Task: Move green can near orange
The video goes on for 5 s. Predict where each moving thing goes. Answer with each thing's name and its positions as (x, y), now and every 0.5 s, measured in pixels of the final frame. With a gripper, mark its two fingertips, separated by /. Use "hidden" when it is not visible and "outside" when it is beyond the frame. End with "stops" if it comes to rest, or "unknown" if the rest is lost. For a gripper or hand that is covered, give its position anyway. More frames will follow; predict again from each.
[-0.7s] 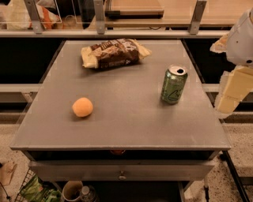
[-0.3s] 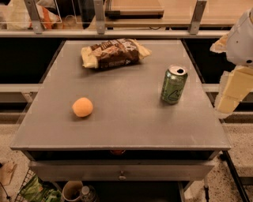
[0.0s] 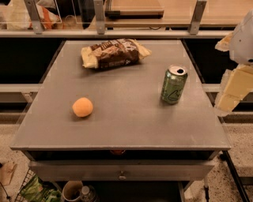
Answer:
robot gripper: (219, 114)/(216, 47) (224, 112)/(242, 51) (226, 108)/(251, 56) (227, 104)/(251, 61) (226, 104)/(251, 65) (223, 106)/(248, 67) (223, 105)/(246, 67) (209, 106)/(229, 67) (195, 107)/(213, 67) (182, 107)/(199, 66) (172, 103)/(191, 65)

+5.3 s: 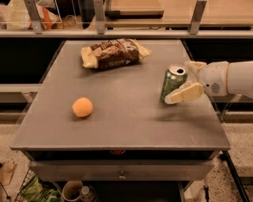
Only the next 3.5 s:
green soda can: (174, 84) (173, 83) (163, 82) (151, 81) (137, 80) (124, 84) (114, 92) (108, 97)
robot gripper: (166, 100)/(185, 65) (158, 93)/(170, 71) (148, 87)/(157, 72) (136, 83)/(143, 70) (122, 83)/(128, 70) (108, 87)/(115, 73) (99, 96)/(105, 80) (92, 102)/(99, 84)

